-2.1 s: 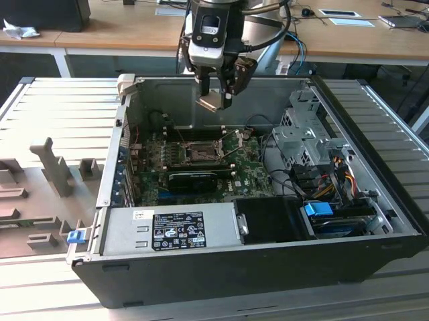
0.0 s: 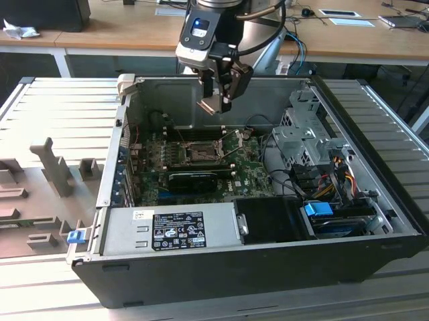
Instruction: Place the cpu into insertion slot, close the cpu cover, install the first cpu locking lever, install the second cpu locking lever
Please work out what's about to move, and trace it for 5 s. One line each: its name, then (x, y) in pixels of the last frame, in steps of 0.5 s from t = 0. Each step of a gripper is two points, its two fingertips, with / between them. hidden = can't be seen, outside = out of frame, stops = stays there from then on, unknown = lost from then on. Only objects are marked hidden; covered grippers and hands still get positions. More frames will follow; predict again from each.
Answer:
silver CPU chip: (214, 104) (215, 105) (215, 105) (215, 106) (215, 107) (215, 108) (216, 109) (216, 110) (216, 112) (216, 114) (216, 116)
gripper: (225, 118)/(210, 105) (225, 118)/(210, 106) (225, 119)/(211, 106) (225, 119)/(211, 107) (225, 120)/(212, 107) (224, 122)/(214, 108) (223, 123)/(215, 109) (223, 124)/(216, 110) (222, 125)/(217, 110) (222, 130)/(217, 115) (221, 131)/(217, 116)

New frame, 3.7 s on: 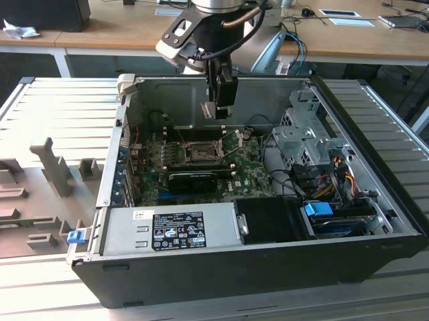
silver CPU chip: (216, 110) (216, 112) (216, 114) (216, 116) (215, 119) (214, 123) (212, 127) (212, 128) stops
gripper: (223, 125)/(216, 110) (222, 126)/(217, 111) (221, 131)/(217, 116) (221, 131)/(217, 116) (221, 134)/(216, 119) (220, 137)/(216, 122) (218, 142)/(214, 127) (218, 143)/(214, 128) stops

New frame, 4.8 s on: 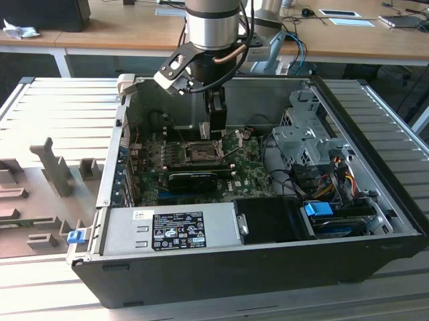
silver CPU chip: (212, 130) (212, 132) (212, 133) (212, 134) (211, 136) (210, 137) (210, 138) stops
gripper: (218, 145)/(214, 130) (218, 146)/(214, 131) (217, 147)/(214, 132) (217, 148)/(214, 133) (217, 151)/(214, 136) (215, 152)/(213, 137) (214, 153)/(212, 138) stops

